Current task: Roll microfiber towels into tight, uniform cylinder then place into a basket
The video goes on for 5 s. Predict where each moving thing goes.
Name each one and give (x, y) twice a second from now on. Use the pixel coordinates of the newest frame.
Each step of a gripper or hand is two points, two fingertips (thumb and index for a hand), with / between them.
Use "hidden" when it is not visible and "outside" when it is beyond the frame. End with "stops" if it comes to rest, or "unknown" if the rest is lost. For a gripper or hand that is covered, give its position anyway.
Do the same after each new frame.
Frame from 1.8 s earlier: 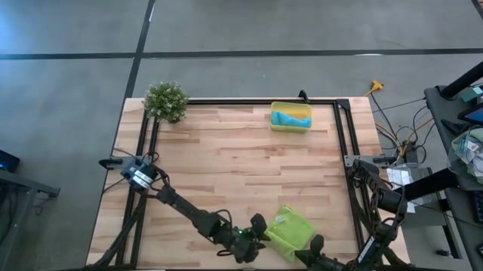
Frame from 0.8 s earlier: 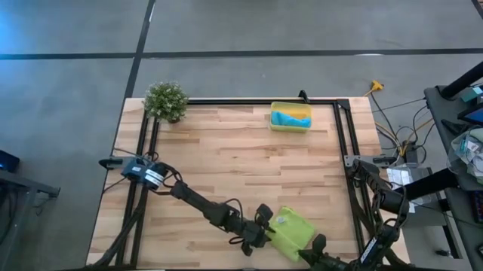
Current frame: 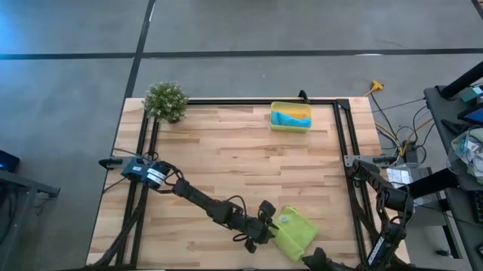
green microfiber towel: (294, 233) (294, 233) (294, 233) (293, 230) (295, 228) (298, 226) (301, 224) stops
robot's left gripper: (278, 228)/(275, 235) (278, 227)/(275, 234) (278, 227)/(275, 234) (278, 228)/(275, 234) (276, 226)/(272, 233) (279, 227)/(276, 234) (280, 226)/(277, 233) (283, 229)/(279, 235) (289, 223)/(284, 230) (288, 224)/(282, 232) (293, 224)/(288, 232)
robot's right gripper: (305, 262)/(302, 259) (299, 260)/(297, 258) (300, 255)/(296, 254) (297, 254)/(294, 253) (294, 253)/(294, 253) (299, 243)/(299, 243) stops

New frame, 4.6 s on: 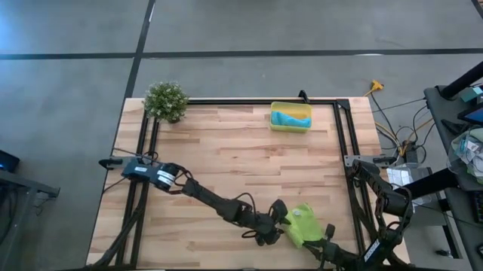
green microfiber towel: (303, 225) (303, 225) (303, 225) (301, 223) (292, 215) (286, 214) (285, 223) (286, 223) (285, 224) (282, 226) (281, 227)
robot's left gripper: (290, 223)/(284, 231) (293, 225)/(287, 234) (291, 226)/(289, 229) (287, 227)/(287, 227) (284, 219)/(284, 219) (275, 227)/(274, 227) (274, 223)/(274, 223) (274, 223)/(274, 223) (273, 225)/(273, 225) (272, 229)/(272, 229) (270, 236)/(270, 236)
robot's right gripper: (301, 242)/(301, 242) (301, 242)/(301, 242) (301, 241)/(301, 241) (301, 243)/(301, 243) (303, 248)/(304, 243) (305, 245)/(305, 241) (303, 247)/(303, 244) (293, 240)/(294, 236) (296, 237)/(297, 229) (294, 234)/(294, 227) (295, 226)/(295, 226)

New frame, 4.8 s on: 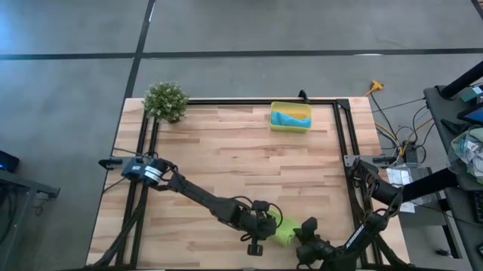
robot's right gripper: (294, 229)/(294, 227) (297, 217)/(297, 217) (293, 215)/(293, 215) (294, 214)/(294, 214) (303, 222)/(303, 221) (301, 236)/(297, 239) (291, 234)/(287, 238) (288, 237)/(285, 240) (286, 237)/(285, 237) (288, 241)/(288, 241) (289, 240)/(289, 240)

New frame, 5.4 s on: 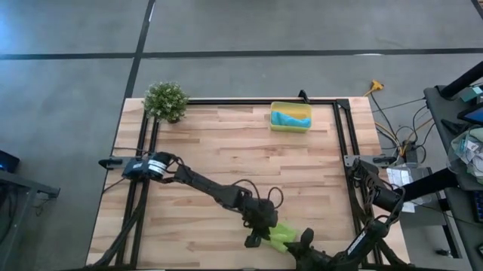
green microfiber towel: (281, 236) (280, 237) (279, 238) (278, 239) (278, 239) (278, 239) (282, 240) (285, 242) (287, 243) stops
robot's left gripper: (270, 239)/(270, 239) (266, 245)/(266, 245) (267, 243)/(267, 243) (268, 243)/(268, 243) (270, 237)/(267, 244) (269, 235)/(264, 245) (273, 238)/(268, 246) (278, 231)/(274, 240) (280, 233)/(276, 241) (282, 227)/(279, 236) (284, 228)/(280, 237)
robot's right gripper: (288, 247)/(288, 247) (291, 254)/(289, 254) (285, 248)/(282, 250) (278, 251)/(275, 252) (278, 254)/(278, 254) (282, 256)/(282, 256) (284, 255)/(284, 255) (285, 254)/(285, 254) (290, 254)/(290, 254) (293, 258)/(293, 257) (295, 260)/(295, 260)

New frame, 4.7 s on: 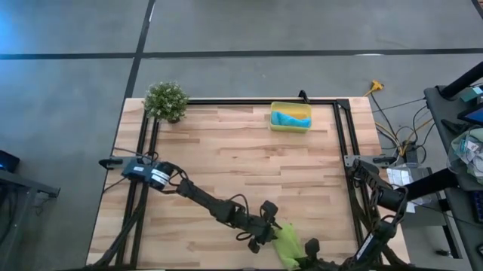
green microfiber towel: (289, 245) (290, 246) (291, 247) (292, 248) (292, 248) (292, 247) (292, 245) (291, 244) (290, 245) (288, 246) (289, 226)
robot's left gripper: (281, 227)/(278, 236) (285, 228)/(281, 237) (292, 236)/(288, 246) (292, 239)/(288, 248) (291, 238)/(287, 247) (291, 235)/(288, 244) (291, 233)/(288, 243) (289, 234)/(286, 243) (289, 236)/(286, 245) (288, 221)/(287, 230) (259, 191)/(260, 199)
robot's right gripper: (295, 261)/(295, 261) (297, 261)/(296, 260) (298, 265)/(296, 257) (298, 264)/(296, 256) (303, 269)/(301, 259) (306, 247)/(308, 237) (290, 254)/(293, 241) (288, 243)/(296, 233) (288, 250)/(296, 240) (290, 247)/(292, 244) (295, 238)/(295, 238)

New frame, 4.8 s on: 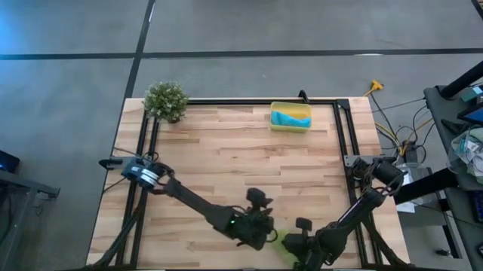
green microfiber towel: (288, 247) (292, 193) (297, 140) (291, 108) stops
human hand: outside outside outside outside (325, 263)/(321, 250) (326, 259)/(320, 245) (326, 255)/(319, 238) (324, 255)/(315, 238) (323, 258)/(314, 238) (323, 261)/(316, 241) (323, 263)/(316, 246)
robot's left gripper: (273, 199)/(273, 207) (244, 189)/(247, 197) (240, 198)/(243, 206) (240, 189)/(244, 197) (242, 175)/(246, 182) (238, 174)/(241, 181) stops
robot's right gripper: (291, 245)/(291, 245) (300, 202)/(300, 202) (295, 138)/(295, 138) (294, 99)/(294, 99) (292, 103)/(292, 103) (288, 108)/(288, 108) (290, 109)/(290, 109) (290, 113)/(287, 108) (288, 114)/(283, 106) (286, 105)/(286, 94) (281, 102)/(282, 98)

